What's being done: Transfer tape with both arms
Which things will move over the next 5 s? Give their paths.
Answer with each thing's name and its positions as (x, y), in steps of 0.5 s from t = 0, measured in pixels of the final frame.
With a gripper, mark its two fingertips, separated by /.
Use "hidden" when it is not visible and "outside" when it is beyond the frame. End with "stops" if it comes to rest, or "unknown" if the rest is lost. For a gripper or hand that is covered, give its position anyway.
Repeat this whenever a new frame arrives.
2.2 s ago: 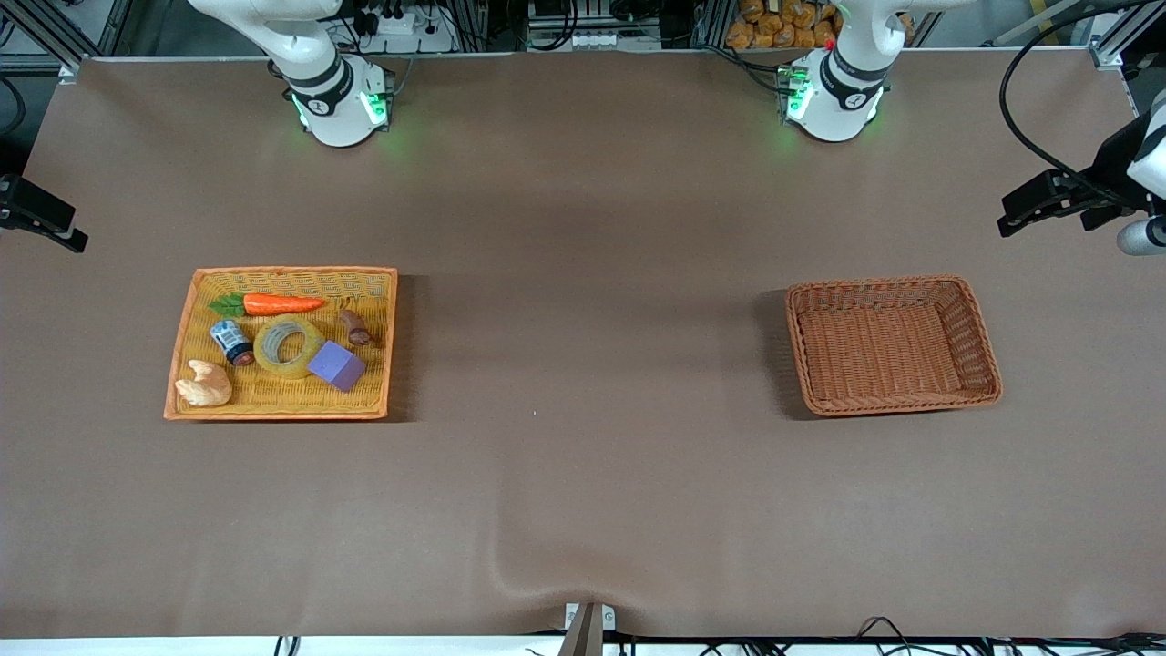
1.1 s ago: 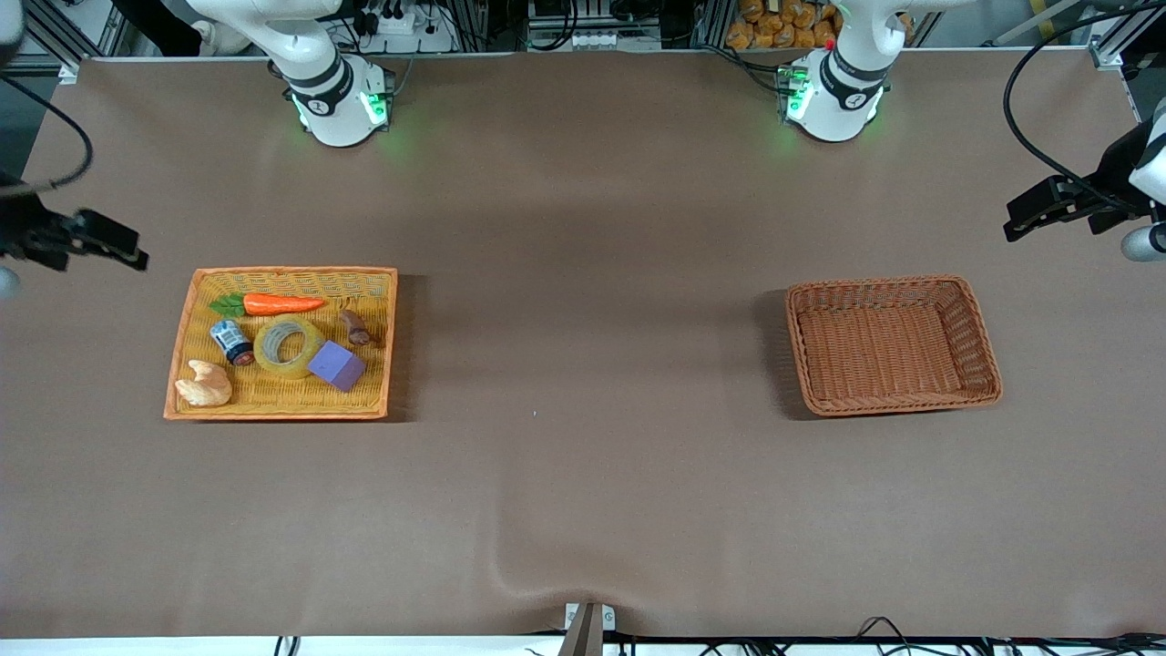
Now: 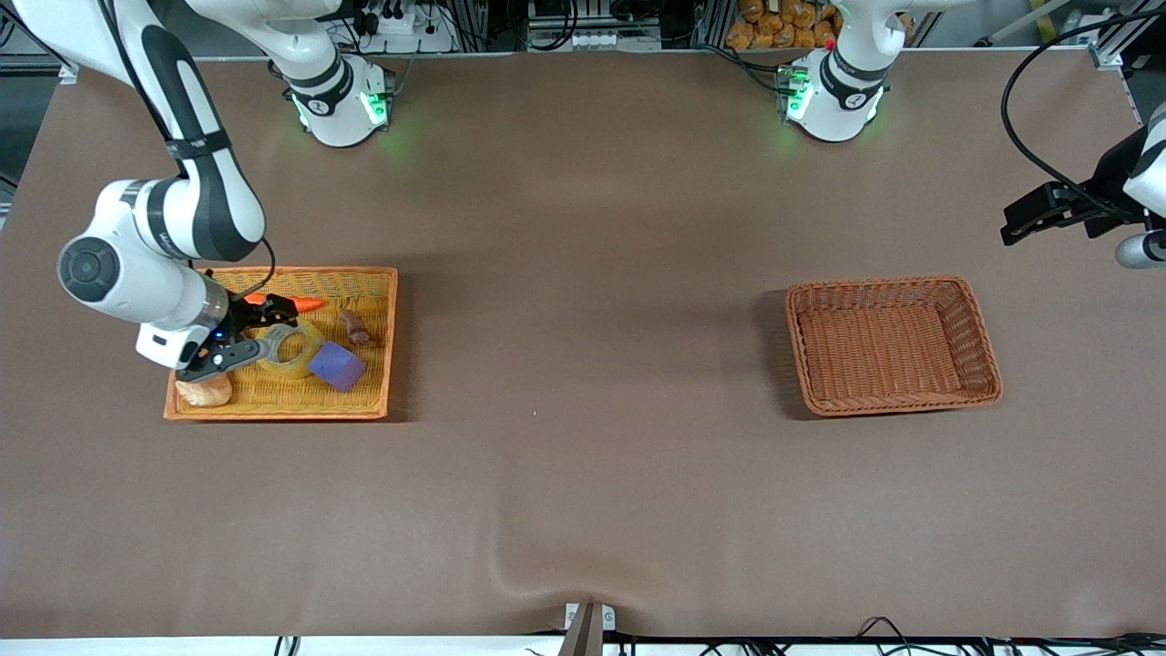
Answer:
yellow tape roll: (288, 346) (288, 346) (288, 346) (333, 339) (404, 333) (532, 337) (607, 343) stops
robot's left gripper: (1008, 239)/(1084, 231) (1006, 241)/(1083, 233) (1005, 242)/(1081, 234) (1006, 242)/(1082, 234) (1002, 242)/(1078, 235) (1005, 240)/(1082, 234) (1007, 236)/(1086, 231) (974, 250)/(1053, 250) (925, 280)/(1001, 284) (728, 317)/(788, 337) (660, 341)/(713, 360)
robot's right gripper: (243, 341)/(291, 322) (274, 344)/(315, 320) (297, 336)/(310, 328) (282, 336)/(293, 329) (428, 317)/(440, 311) (580, 329)/(593, 326) (623, 337)/(634, 334) (602, 348)/(643, 338) (475, 342)/(535, 335) (274, 301)/(340, 298) (95, 228)/(170, 226)

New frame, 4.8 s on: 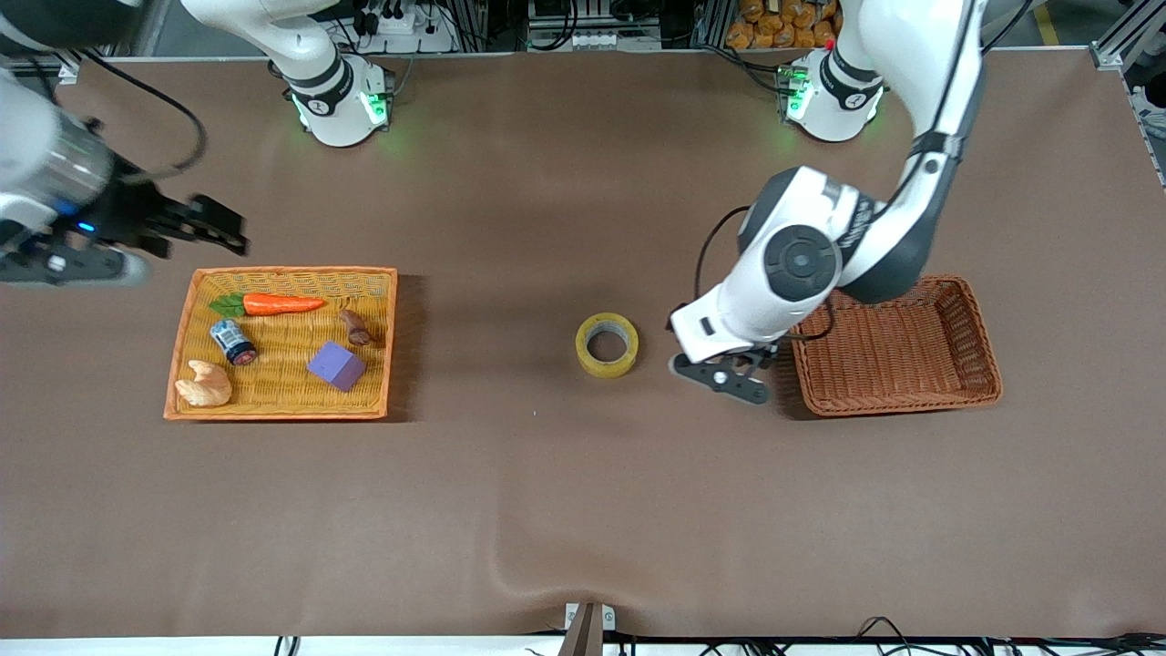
yellow tape roll: (607, 344) (607, 344) (607, 344) (607, 344) (609, 346) (623, 352) (765, 365) (895, 363) (895, 357) stops
robot's left gripper: (683, 338)/(737, 358) (641, 335)/(691, 352) (616, 327)/(664, 339) (598, 334)/(643, 345) (610, 344)/(638, 352) (640, 355)/(651, 358) (796, 373)/(810, 376) (921, 369)/(935, 372) (922, 357)/(935, 358) (915, 352)/(930, 354) (945, 385)/(1002, 392)
robot's right gripper: (169, 250)/(240, 248) (10, 213)/(83, 216) (13, 215)/(86, 214) (33, 213)/(108, 215) (50, 219)/(124, 221) stops

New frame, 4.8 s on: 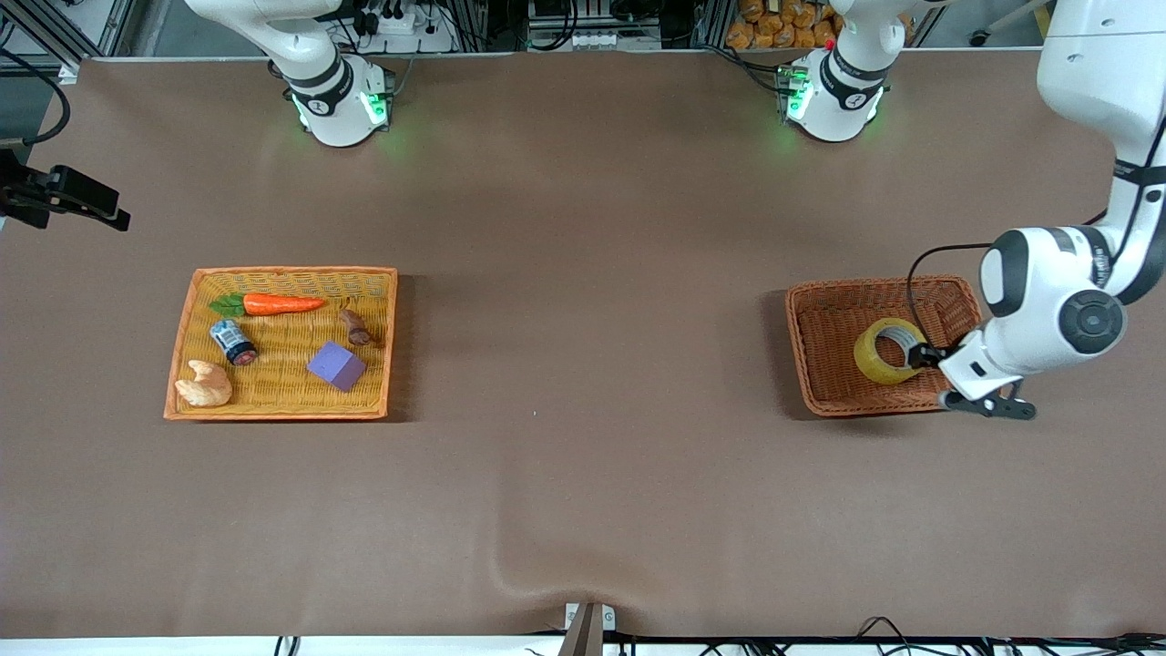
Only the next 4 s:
robot's left gripper: (918, 365)/(955, 370) (990, 391)/(1059, 399) (1001, 385)/(1076, 392) (1018, 321)/(1097, 317) (1025, 258)/(1104, 251) (998, 239)/(1074, 233) (980, 228)/(1054, 221) (983, 229)/(1056, 221) (1011, 224)/(1089, 213)

